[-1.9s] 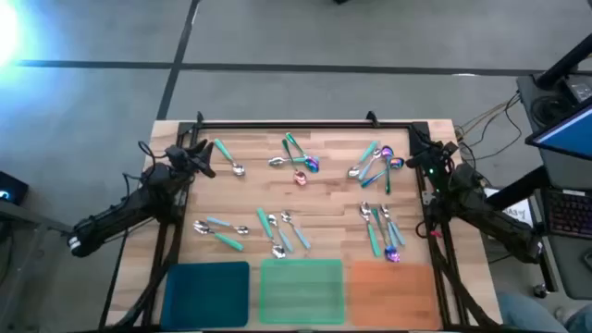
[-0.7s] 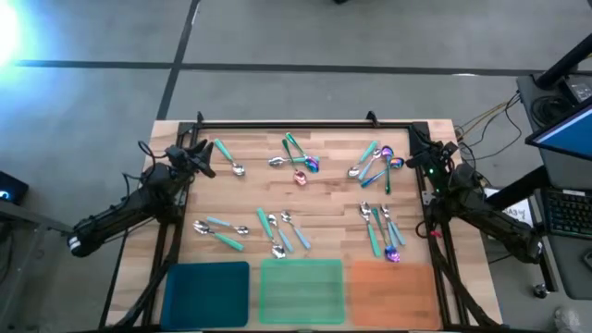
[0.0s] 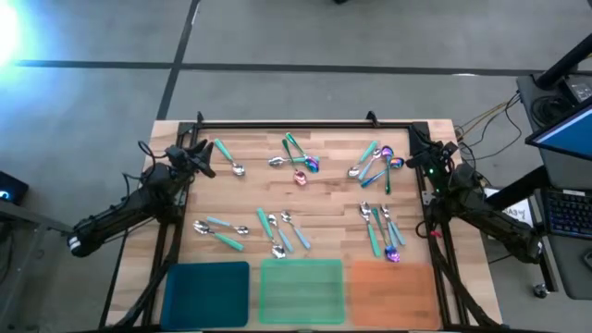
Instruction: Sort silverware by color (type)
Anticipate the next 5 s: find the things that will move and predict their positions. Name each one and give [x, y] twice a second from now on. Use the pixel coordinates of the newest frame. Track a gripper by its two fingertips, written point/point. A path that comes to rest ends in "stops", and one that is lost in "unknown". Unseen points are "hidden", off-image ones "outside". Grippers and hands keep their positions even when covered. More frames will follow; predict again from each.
robot's right gripper: [404, 130]/[406, 129] [404, 130]/[406, 129] [404, 130]/[406, 129] [404, 130]/[406, 129] [404, 130]/[406, 129] [404, 130]/[406, 129] [401, 130]/[403, 129] [385, 128]/[389, 126] [393, 141]/[397, 139] [385, 163]/[389, 160] [380, 171]/[383, 168]

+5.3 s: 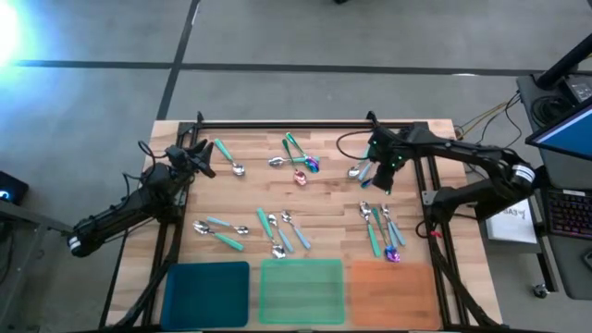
iridescent spoon: [385, 171] [385, 171] [385, 171] [385, 171] [381, 172] [378, 171] [384, 222] [391, 272] [394, 297] [395, 303] [395, 303]
green-handled spoon: [363, 160] [363, 160] [363, 160] [362, 160] [358, 157] [342, 150] stops
blue-handled spoon: [370, 164] [370, 164] [370, 164] [370, 163] [367, 160] [362, 154] stops
robot's right gripper: [380, 171]/[381, 167] [380, 175]/[380, 171] [382, 174]/[382, 169] [382, 175]/[382, 171] [375, 166]/[375, 166] [375, 172]/[375, 172] [378, 225]/[378, 224] [395, 281]/[396, 280] [397, 300]/[398, 297] [398, 302]/[400, 296] [384, 289]/[385, 285]

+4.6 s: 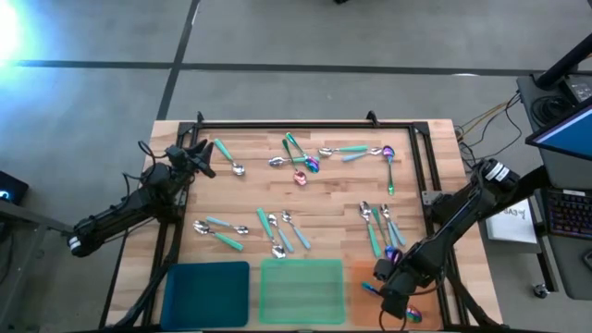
robot's left gripper: [208, 141]/[213, 143] [208, 140]/[213, 143] [209, 141]/[213, 143] [211, 140]/[214, 142] [220, 149]/[221, 153] [234, 158]/[234, 162] [237, 158]/[237, 162] [237, 153]/[238, 158] [239, 141]/[242, 146] [245, 142]/[247, 147] [244, 141]/[247, 146]
robot's right gripper: [397, 301]/[399, 296] [383, 289]/[384, 285] [366, 269]/[366, 265] [361, 261]/[361, 257] [350, 239]/[351, 235] [346, 201]/[347, 196] [350, 178]/[353, 170] [356, 161]/[359, 153] [350, 149]/[352, 140] stops

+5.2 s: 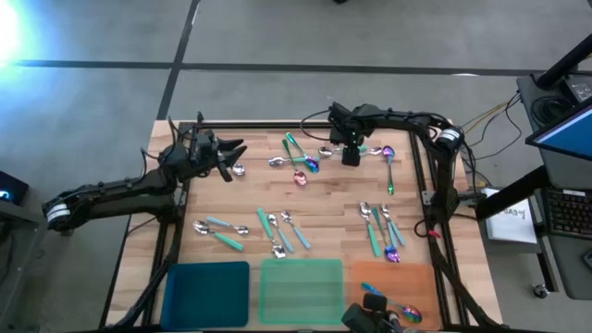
green-handled spoon: [342, 150] [342, 151] [340, 147] [336, 138] [300, 136] [284, 148] [281, 152] [280, 153] [280, 159] [279, 160] [287, 181]
robot's left gripper: [244, 141]/[247, 146] [244, 141]/[247, 146] [244, 140]/[247, 146] [255, 147]/[258, 151] [269, 146]/[271, 151] [284, 146]/[287, 151] [288, 155]/[290, 160] [290, 155]/[292, 160] [290, 154]/[292, 159] [293, 158]/[294, 161] [296, 171]/[296, 172]
robot's right gripper: [348, 152]/[349, 144] [349, 157]/[349, 150] [347, 148]/[348, 146] [342, 139]/[343, 138] [300, 137]/[300, 135] [285, 151]/[285, 149] [284, 149]/[284, 147] [284, 151]/[284, 149] [280, 160]/[280, 158] [282, 163]/[282, 159] [314, 161]/[316, 154]

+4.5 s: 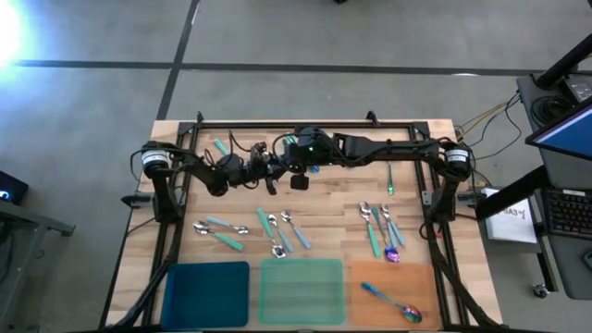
green-handled spoon: [279, 160] [287, 181] [295, 202] [292, 237] [290, 273] [278, 273] [296, 299] stops
robot's left gripper: [293, 158]/[294, 161] [296, 171]/[296, 172] [310, 214]/[309, 215] [309, 278]/[308, 279] [282, 287]/[281, 289] [282, 283]/[281, 287] [288, 283]/[285, 289] [271, 264]/[270, 270] [241, 239]/[241, 244] [226, 223]/[227, 228] [223, 221]/[225, 226]
robot's right gripper: [282, 163]/[282, 159] [314, 161]/[316, 154] [336, 186]/[337, 180] [337, 218]/[338, 214] [342, 232]/[342, 228] [341, 229]/[341, 224] [339, 225]/[340, 220] [340, 225]/[340, 220] [337, 214]/[338, 209] [335, 207]/[337, 203] [334, 209]/[336, 203]

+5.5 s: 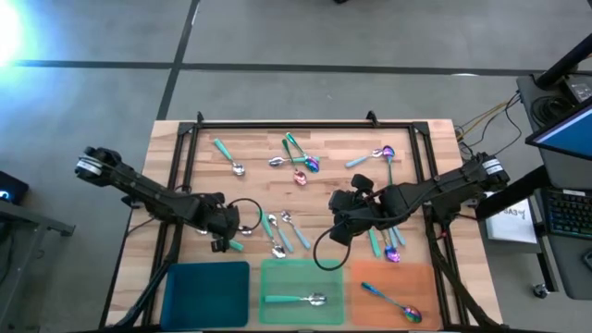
blue-handled spoon: [230, 226] [231, 225] [232, 228] [235, 224] [237, 221] [240, 217] [237, 255] [212, 289] [214, 302] stops
robot's left gripper: [228, 223]/[229, 228] [228, 218]/[228, 223] [230, 224]/[231, 229] [229, 221]/[230, 226] [228, 223]/[228, 224] [241, 220]/[241, 220] [237, 259]/[237, 260] [209, 290]/[209, 292] [210, 288]/[212, 294] [228, 256]/[229, 262] [235, 225]/[237, 231]
robot's right gripper: [334, 209]/[336, 204] [334, 209]/[337, 203] [334, 209]/[337, 203] [334, 209]/[337, 203] [334, 209]/[337, 203] [335, 210]/[337, 204] [337, 215]/[339, 210] [338, 215]/[340, 211] [338, 211]/[340, 206] [334, 183]/[336, 178] [310, 167]/[312, 162]

